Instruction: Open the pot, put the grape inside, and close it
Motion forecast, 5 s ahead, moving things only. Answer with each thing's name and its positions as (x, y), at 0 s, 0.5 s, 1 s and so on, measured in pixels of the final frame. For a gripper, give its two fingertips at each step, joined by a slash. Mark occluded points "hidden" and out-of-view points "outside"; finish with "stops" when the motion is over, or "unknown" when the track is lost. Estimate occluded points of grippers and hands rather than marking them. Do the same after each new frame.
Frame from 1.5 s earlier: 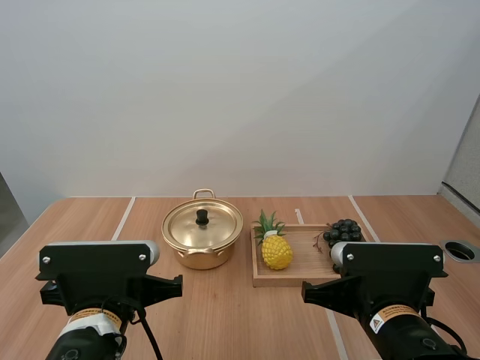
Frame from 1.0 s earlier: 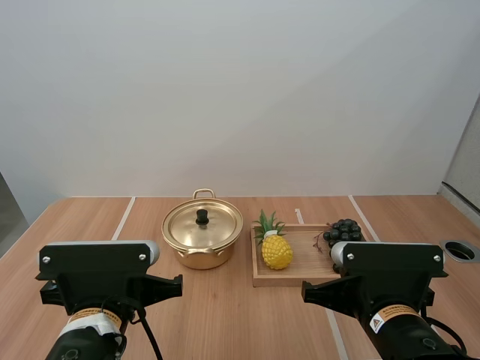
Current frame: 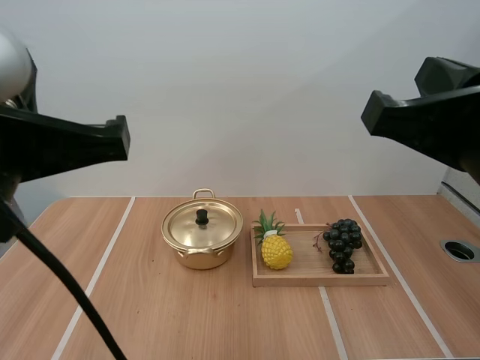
robot's left gripper: (12, 58)/(12, 58) (90, 103)/(90, 103) (123, 134)/(126, 135) (112, 130)/(161, 146) (155, 164)/(190, 180) (182, 187)/(210, 204) (197, 190)/(222, 205) (193, 195)/(217, 210) (197, 202)/(219, 217) (193, 204)/(214, 221) (193, 206)/(214, 223)
robot's right gripper: (428, 70)/(428, 70) (374, 112)/(374, 112) (361, 121)/(361, 121) (329, 128)/(382, 117) (319, 125)/(368, 119) (309, 118)/(357, 114) (312, 119)/(360, 114) stops

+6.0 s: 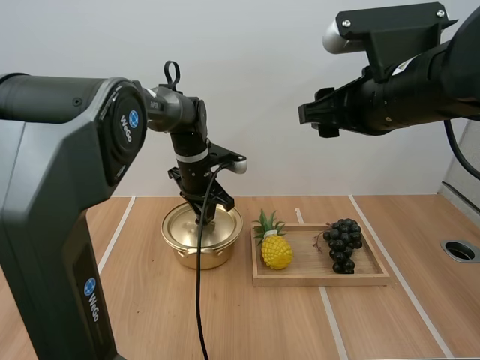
gold pot lid with black knob: (203, 223) (194, 151) (155, 0) hidden hidden hidden hidden hidden hidden hidden hidden
bunch of dark grapes: (343, 244) (343, 244) (343, 244) (343, 244) (343, 244) (343, 244) (343, 244) (343, 244) (342, 244) (344, 245) (351, 213)
robot's left gripper: (201, 215)/(209, 220) (192, 138)/(203, 145) outside outside outside outside stops
robot's right gripper: (313, 120)/(360, 115) (314, 112)/(363, 107) (317, 138)/(364, 132) (335, 171)/(378, 171) (337, 200)/(376, 206) (336, 222)/(372, 228) (326, 228)/(361, 232) (328, 235)/(362, 237) (327, 246)/(360, 249) (332, 249)/(353, 251) (337, 226)/(356, 227)

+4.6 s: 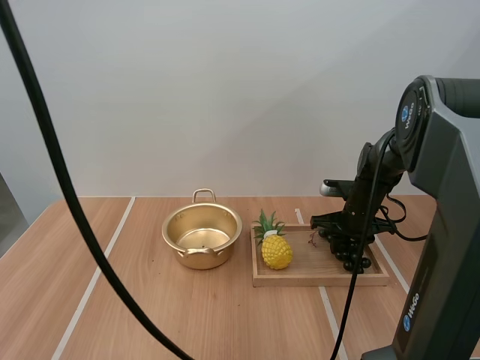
bunch of dark grapes: (345, 245) (353, 205) (331, 146) (267, 136) (210, 165) (204, 183) (198, 208) (196, 225) (198, 230) stops
robot's right gripper: (333, 250)/(352, 251) (340, 210)/(360, 210) (321, 147)/(341, 145) (243, 137)/(262, 135) (201, 181)/(218, 174) (196, 190)/(211, 183) (191, 218)/(205, 211) (195, 239)/(208, 230) (199, 251)/(211, 242) (206, 247)/(218, 238) (205, 249)/(222, 235)

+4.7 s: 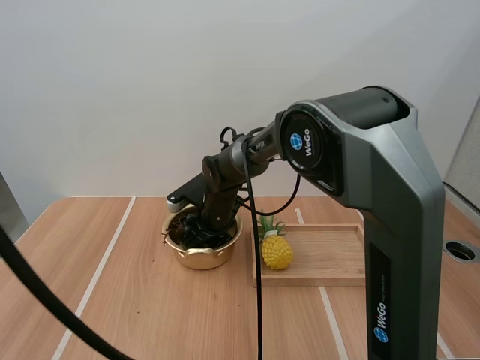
gold pot lid with black knob: hidden hidden hidden hidden hidden hidden hidden hidden (156, 62) (185, 145) (193, 174)
robot's left gripper: outside outside outside outside outside outside outside outside (162, 53)/(177, 64) (184, 132)/(194, 141) (197, 166)/(206, 173)
robot's right gripper: (207, 247)/(219, 237) (201, 248)/(224, 230) (191, 208)/(216, 191) (210, 143)/(241, 130) (285, 46)/(331, 34) outside outside outside outside outside outside

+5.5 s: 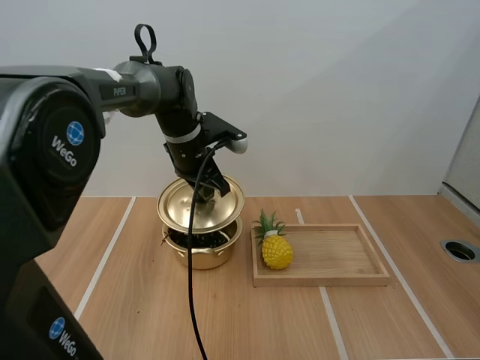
gold pot lid with black knob: (201, 204) (203, 218) (202, 222) stops
robot's left gripper: (201, 190)/(210, 197) (204, 205)/(211, 212) (204, 211)/(211, 217) (203, 215)/(211, 221) (199, 212)/(219, 228) (192, 176)/(216, 193) (155, 34)/(195, 60) outside outside outside (18, 66)/(19, 66)
robot's right gripper: outside outside outside outside outside outside outside outside outside outside (447, 73)/(447, 73)

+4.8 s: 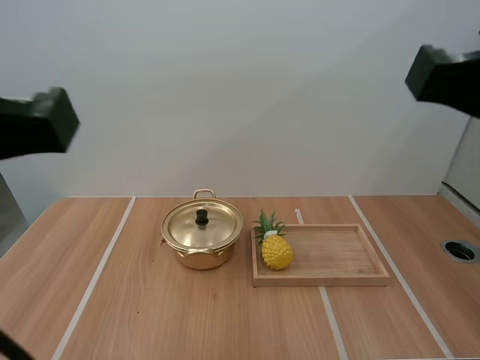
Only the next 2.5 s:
robot's left gripper: outside (95, 139)/(95, 139) (130, 210)/(130, 210) (133, 249)/(133, 249) (132, 257)/(132, 257) (132, 257)/(132, 257)
robot's right gripper: outside (397, 138)/(397, 138) (364, 216)/(364, 216) (349, 262)/(349, 262) (349, 267)/(349, 267) (349, 267)/(349, 267)

